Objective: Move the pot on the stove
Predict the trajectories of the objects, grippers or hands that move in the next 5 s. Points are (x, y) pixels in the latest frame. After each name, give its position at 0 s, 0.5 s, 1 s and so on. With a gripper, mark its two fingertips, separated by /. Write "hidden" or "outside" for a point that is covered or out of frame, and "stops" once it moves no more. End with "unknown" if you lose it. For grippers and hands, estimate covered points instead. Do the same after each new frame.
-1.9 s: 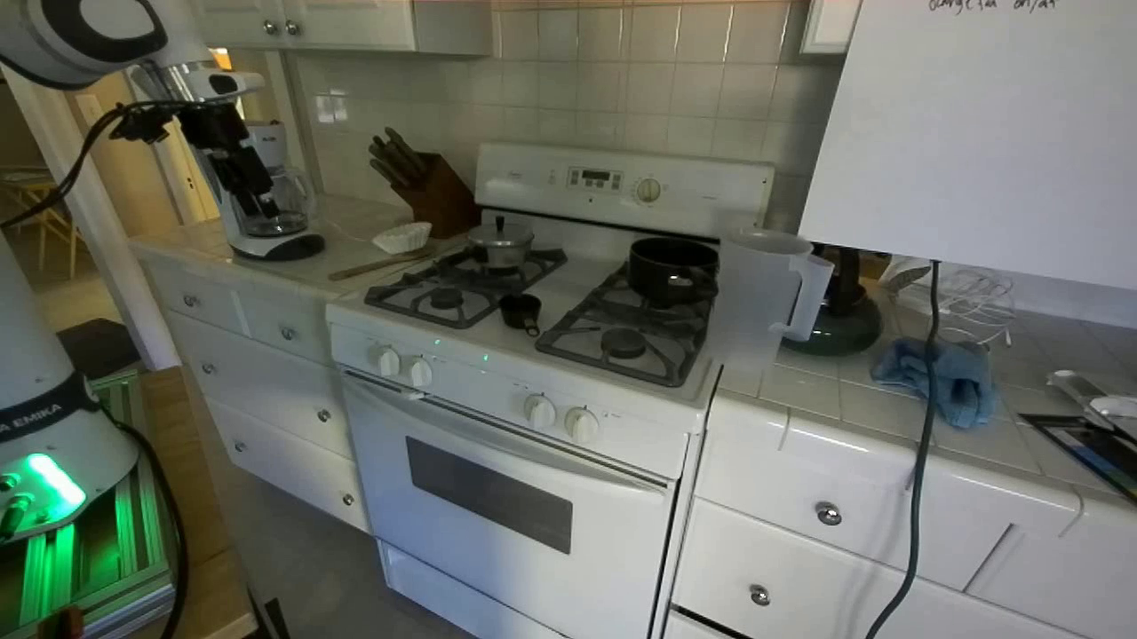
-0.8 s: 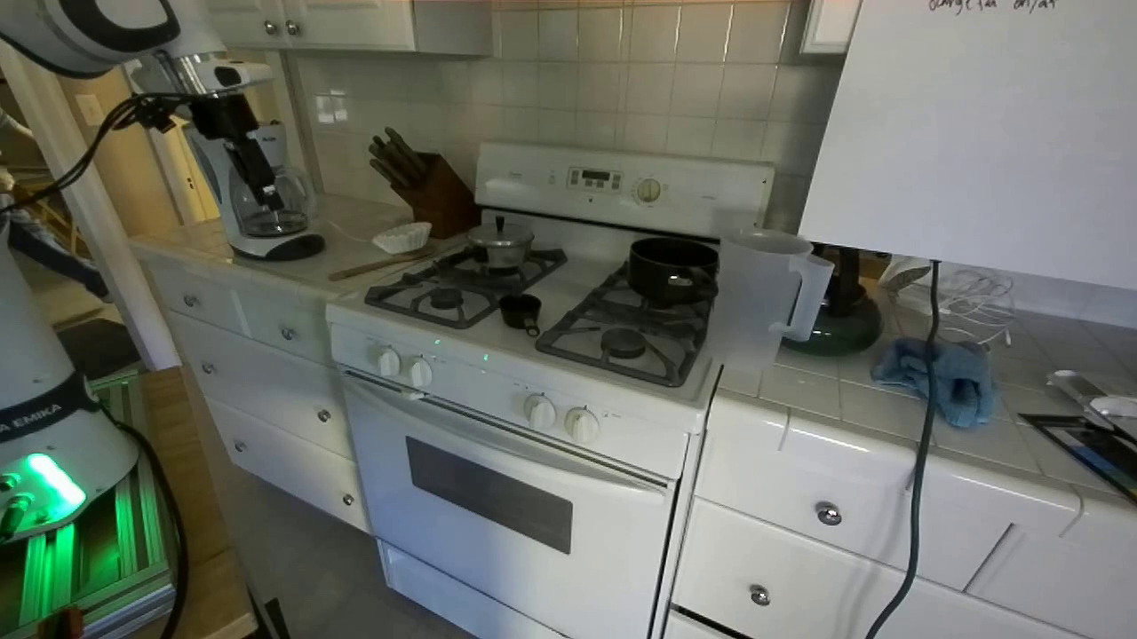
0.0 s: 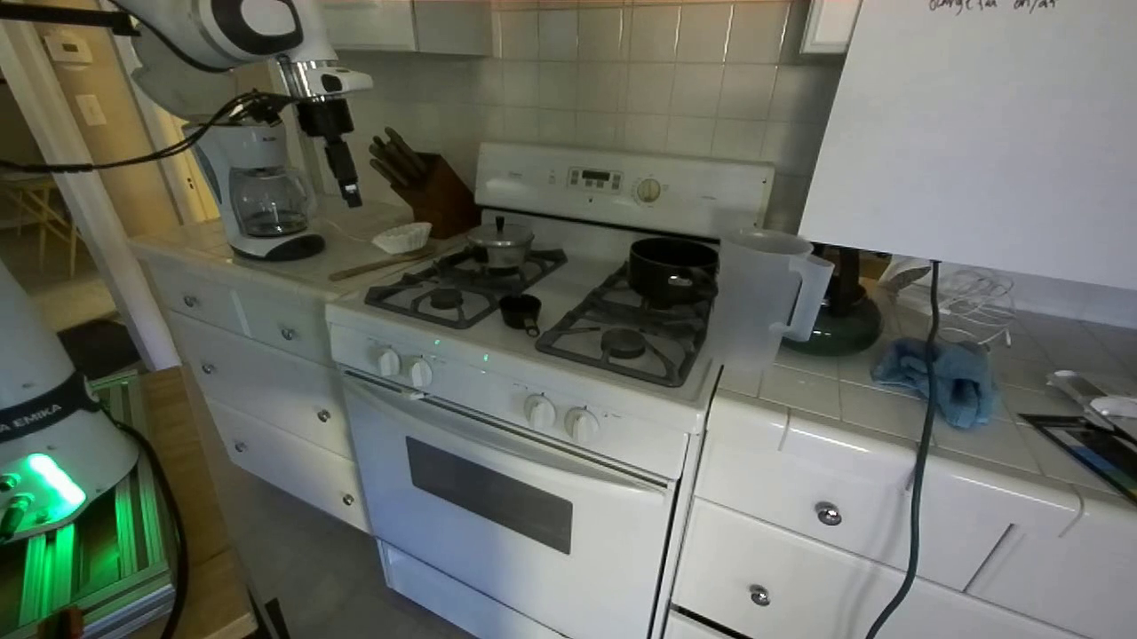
gripper: (357, 206)/(352, 199) (404, 219)/(390, 211) (410, 221)/(396, 213) (438, 235)/(417, 226) (467, 241)/(436, 235) (477, 259)/(446, 251) (471, 263)/(443, 253) (465, 267)/(444, 258) (458, 265)/(451, 262) stops

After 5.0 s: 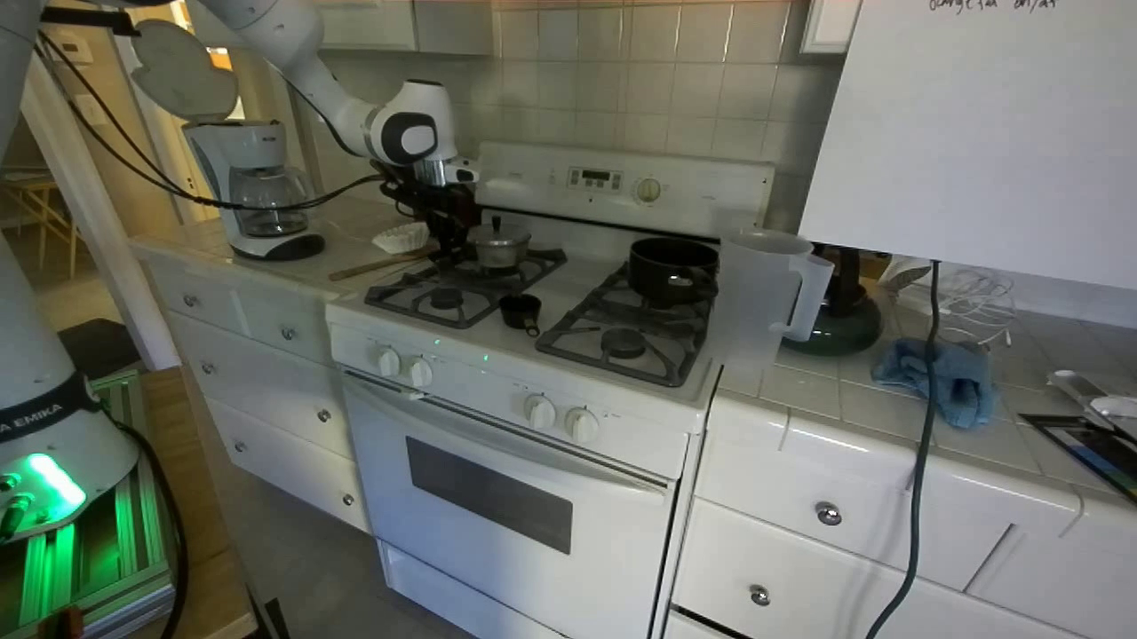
gripper: (455, 261)/(448, 258) (459, 261)/(442, 251) (446, 243)/(433, 226) (450, 239)/(448, 217) (443, 238)/(446, 211) (451, 276)/(449, 243) (459, 276)/(457, 242) (447, 274)/(446, 237) (435, 269)/(430, 232) (443, 270)/(437, 233) (444, 271)/(439, 235)

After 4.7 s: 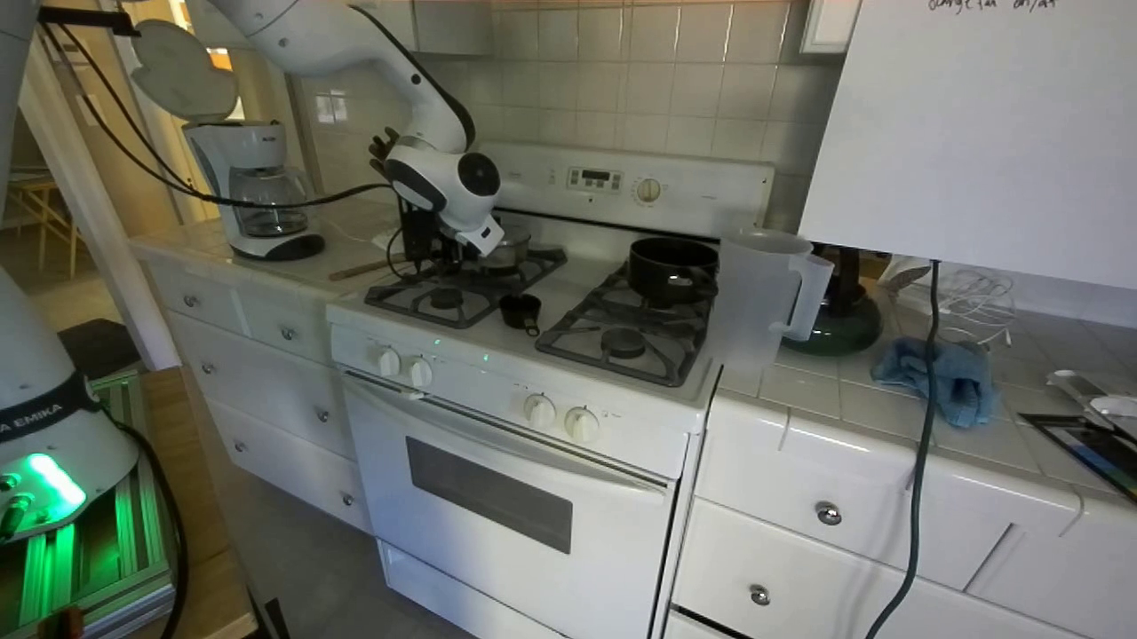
silver lidded pot: (497, 245) (497, 245) (497, 245) (497, 245) (501, 241) (506, 235) (510, 228) (517, 225) (525, 225) stops
gripper: (444, 270)/(439, 233) (446, 268)/(441, 237) (448, 259)/(446, 247) (447, 255)/(445, 247) (453, 250)/(451, 242) (463, 237)/(461, 229) (468, 233)/(466, 224) stops

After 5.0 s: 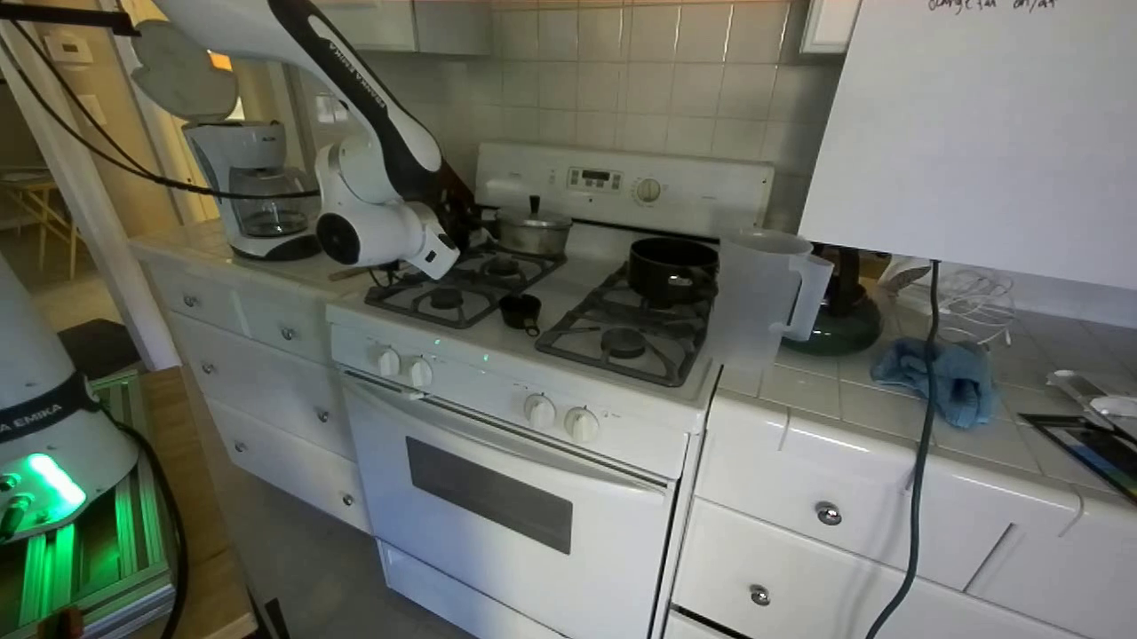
silver lidded pot: (531, 231) (568, 237) (575, 258) (581, 279) (601, 285) (617, 294) (631, 302) (631, 307) (604, 306) stops
gripper: (473, 229)/(472, 219) (503, 234)/(502, 223) (503, 263)/(503, 252) (506, 272)/(506, 261) (531, 279)/(530, 267) (549, 284)/(549, 273) (563, 293)/(564, 283) (565, 300)/(565, 289) (538, 298)/(537, 276) (528, 294)/(524, 247) (529, 293)/(527, 257)

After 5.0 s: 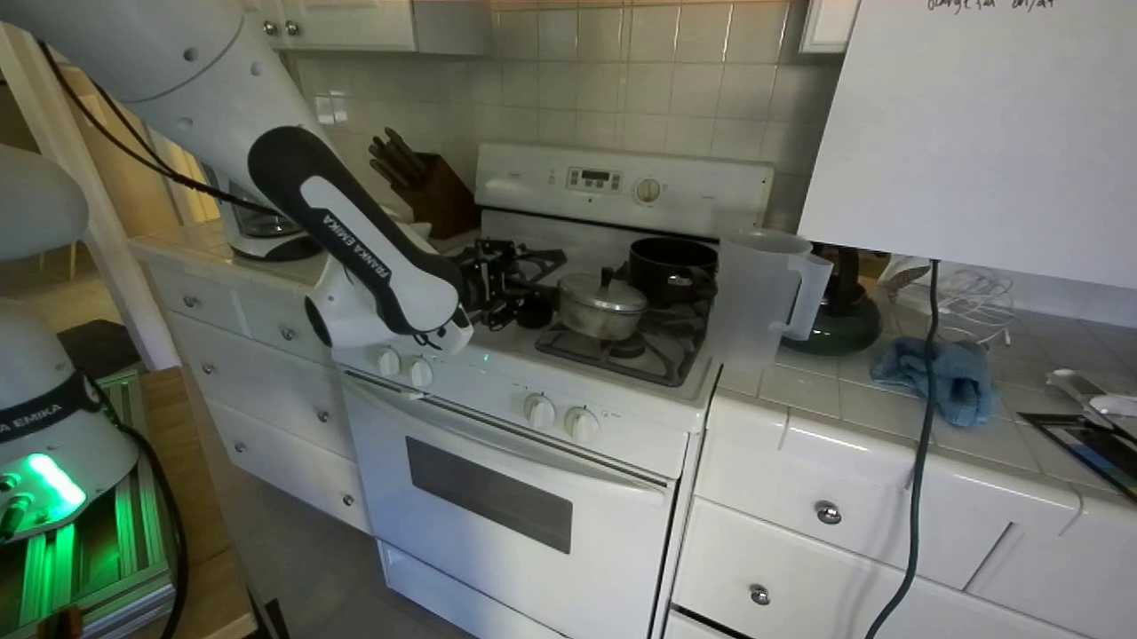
silver lidded pot: (600, 305) (595, 290) (606, 291) (625, 291) (628, 294) (622, 295) (620, 297) (622, 301) (622, 304) stops
gripper: (529, 293)/(527, 257) (524, 290)/(524, 279) (533, 291)/(533, 283) (557, 288)/(557, 279) (557, 292)/(557, 283) (548, 289)/(548, 280) (544, 292)/(544, 283) (554, 292)/(554, 283) (557, 295)/(559, 286) (554, 306)/(560, 275) (545, 313)/(554, 269)

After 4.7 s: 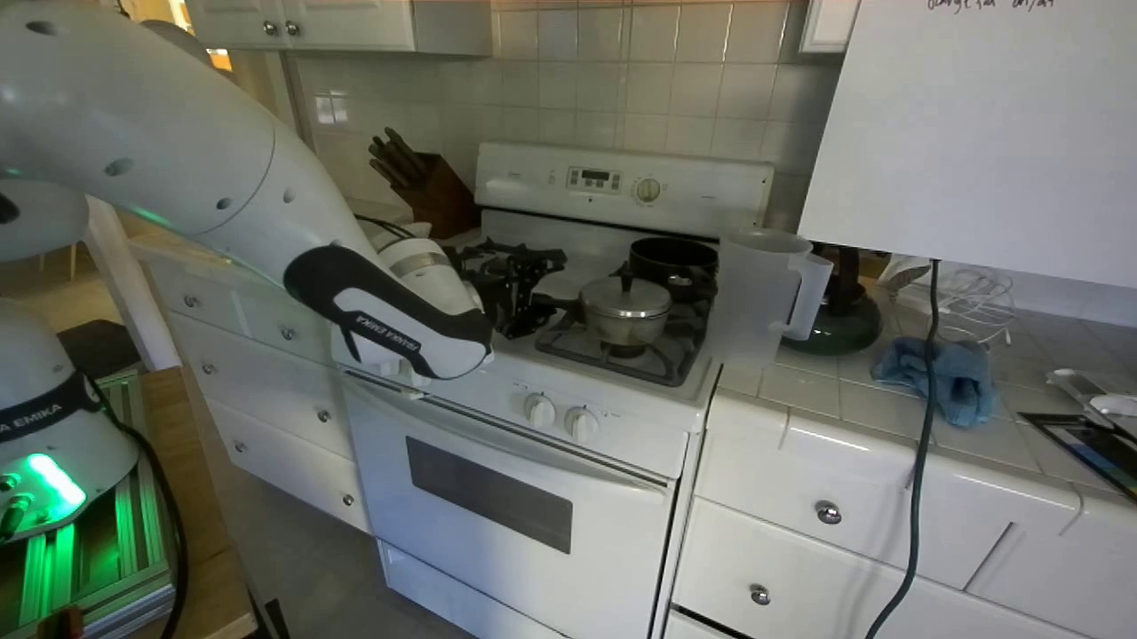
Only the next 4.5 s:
gripper: (551, 309)/(558, 271) (542, 319)/(552, 275) (531, 318)/(538, 266) (514, 266)/(515, 214) (533, 230)/(528, 184) (517, 249)/(512, 216) (502, 267)/(493, 240) (504, 264)/(486, 244) (505, 253)/(469, 245) (501, 244)/(459, 246)

